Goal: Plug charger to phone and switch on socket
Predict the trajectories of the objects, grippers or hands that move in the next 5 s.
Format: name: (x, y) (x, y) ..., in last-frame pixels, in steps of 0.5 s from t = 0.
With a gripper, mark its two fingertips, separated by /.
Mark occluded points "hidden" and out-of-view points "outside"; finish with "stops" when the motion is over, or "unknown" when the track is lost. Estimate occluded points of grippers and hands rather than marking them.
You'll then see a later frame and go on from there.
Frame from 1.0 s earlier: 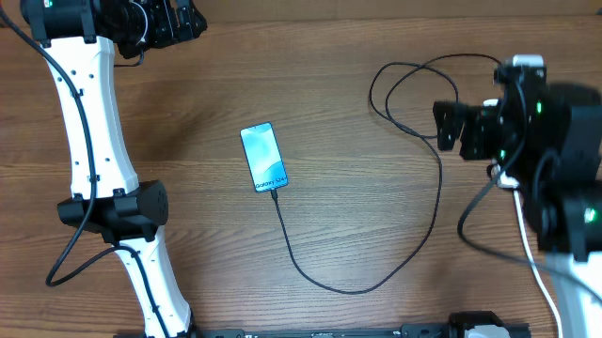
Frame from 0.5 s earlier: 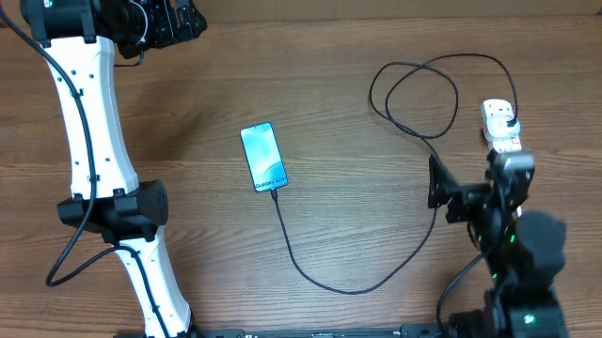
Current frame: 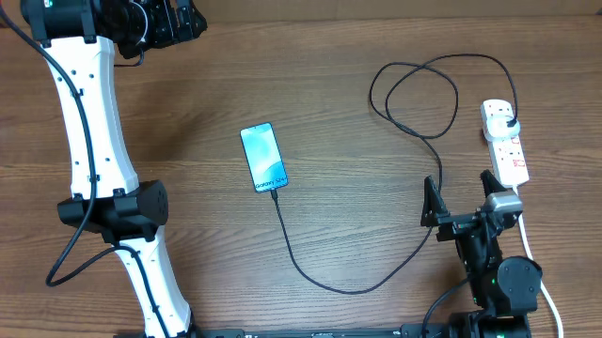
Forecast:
robot's left gripper: (161, 41)/(204, 25) (161, 41)/(204, 25) (161, 41)/(204, 25) (161, 41)/(204, 25) (165, 41)/(209, 26) (180, 80)/(225, 66) (148, 124)/(201, 117) (136, 156)/(194, 156) (147, 182)/(203, 185) (156, 196)/(208, 200) (156, 197)/(208, 199)
robot's right gripper: (430, 178)/(482, 171) (425, 190)/(474, 184) stops

